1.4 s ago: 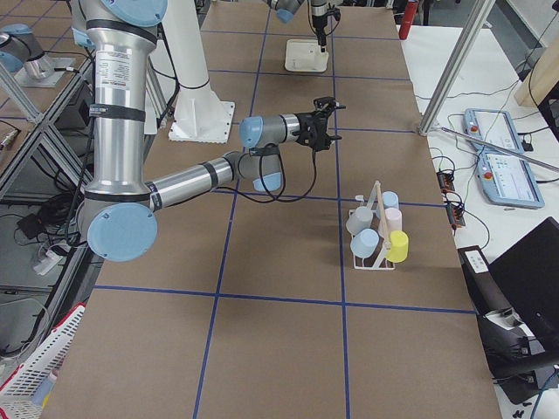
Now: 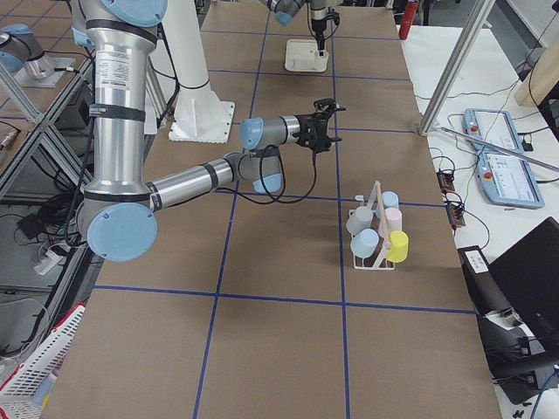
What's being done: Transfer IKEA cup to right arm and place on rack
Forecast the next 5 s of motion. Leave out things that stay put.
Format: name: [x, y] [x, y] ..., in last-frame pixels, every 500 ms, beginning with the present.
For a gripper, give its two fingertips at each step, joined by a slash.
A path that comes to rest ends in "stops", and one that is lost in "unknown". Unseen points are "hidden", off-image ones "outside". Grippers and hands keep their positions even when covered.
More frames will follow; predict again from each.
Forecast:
white cup: [320, 61] [320, 58] [320, 56] [328, 46] [339, 33] [346, 34] [336, 37] [326, 41] [318, 44] [320, 46] [322, 47]
robot's left gripper: [319, 51]/[321, 56] [319, 54]/[319, 56] [320, 51]/[320, 51] [324, 30]/[325, 30] [336, 28]/[336, 28] [342, 33]/[342, 32] [335, 42]/[335, 41] [319, 47]/[319, 47] [313, 52]/[313, 52] [314, 53]/[314, 52] [317, 55]/[317, 54]
robot's right gripper: [345, 110]/[341, 138] [345, 110]/[341, 138] [345, 110]/[341, 138] [344, 112]/[340, 140] [336, 108]/[333, 135] [329, 101]/[324, 126] [322, 91]/[317, 115] [313, 78]/[308, 101] [312, 61]/[307, 83] [316, 45]/[311, 67] [315, 42]/[311, 64]

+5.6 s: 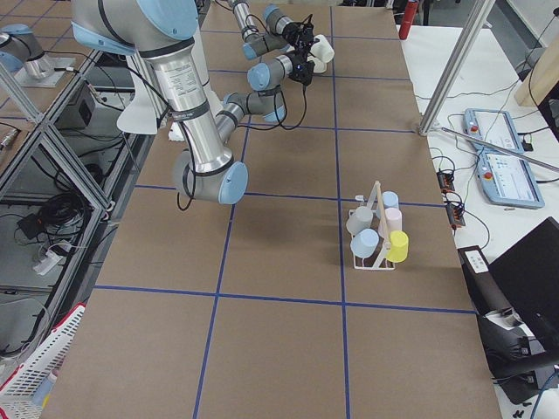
white cup: [322, 49] [322, 50] [322, 51] [322, 53] [321, 55] [320, 57] [319, 59] [319, 59] [320, 59] [322, 59] [335, 62]
robot's left gripper: [317, 56]/[317, 55] [317, 56]/[317, 55] [317, 59]/[317, 58] [316, 60]/[316, 60] [315, 61]/[315, 61] [314, 62]/[314, 61] [312, 64]/[313, 63] [311, 65]/[311, 64] [309, 67]/[312, 61] stops
robot's right gripper: [318, 40]/[314, 62] [321, 44]/[317, 66] [323, 45]/[318, 67] [323, 46]/[318, 68] [323, 47]/[318, 69] [323, 47]/[318, 69] [324, 48]/[319, 70] [324, 48]/[319, 69] [325, 52]/[321, 69] [325, 52]/[322, 68] [343, 51]/[339, 69]

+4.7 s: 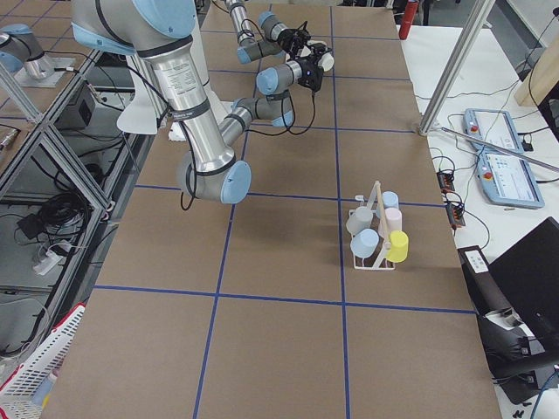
white cup: [323, 59] [346, 65] [363, 76] [377, 88] [389, 102] [384, 123] [380, 142] [374, 152] [369, 163] [365, 172] [363, 181]
robot's left gripper: [306, 70]/[313, 51] [310, 68]/[317, 49] [315, 68]/[318, 53] [328, 61]/[329, 52] [332, 43]/[334, 40] [334, 30]/[334, 33] [329, 22]/[328, 30] [323, 19]/[322, 26] [319, 15]/[316, 22] stops
robot's right gripper: [331, 50]/[327, 67] [356, 55]/[353, 74] [375, 71]/[374, 90] [390, 84]/[389, 103] [398, 97]/[396, 113] [393, 123]/[392, 137] [387, 138]/[385, 151] [380, 151]/[378, 165] [376, 157]/[374, 171] [375, 168]/[373, 182] [374, 175]/[371, 188]

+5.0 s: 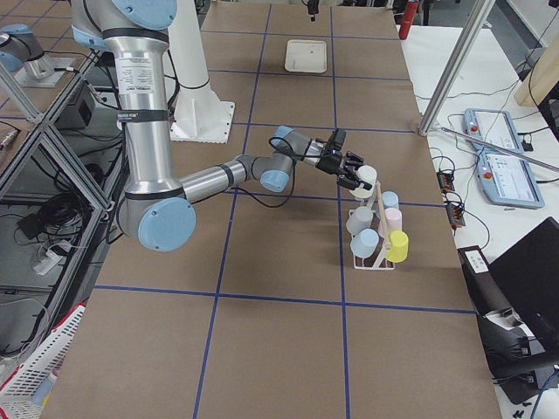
white cup: [363, 182] [362, 183] [362, 185] [362, 188] [361, 189] [360, 191] [359, 193] [358, 198] stops
robot's left gripper: [317, 14]/[313, 21] [317, 14]/[313, 21] [317, 14]/[313, 21] [317, 14]/[313, 21] [317, 14]/[313, 22] [317, 14]/[313, 22] [317, 14]/[313, 22] [317, 14]/[313, 21] [318, 11]/[314, 19] [318, 6]/[314, 12] outside/[312, 3]
robot's right gripper: [374, 175]/[371, 188] [372, 176]/[370, 189] [372, 179]/[370, 192] [372, 182]/[370, 194] [371, 184]/[369, 196] [371, 185]/[369, 197] [370, 180]/[368, 196] [370, 173]/[368, 190] [371, 170]/[371, 188] [376, 189]/[379, 209] [361, 223]/[369, 247]

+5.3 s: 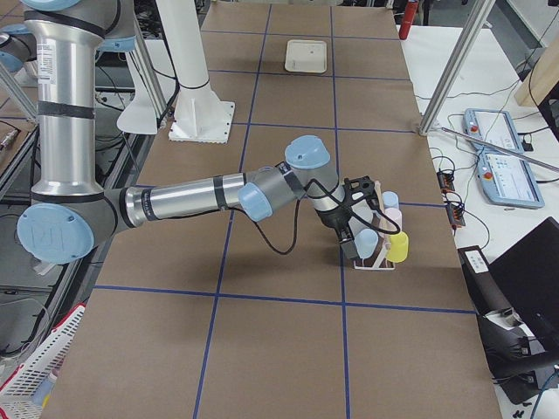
robot's right gripper: [339, 236]/[348, 263] [315, 245]/[324, 273] [312, 249]/[322, 277] [309, 250]/[318, 279] [303, 254]/[309, 284] [304, 255]/[309, 285] [307, 250]/[309, 281] [305, 254]/[307, 284] [305, 257]/[307, 288] [305, 259]/[306, 289] [302, 262]/[303, 293]

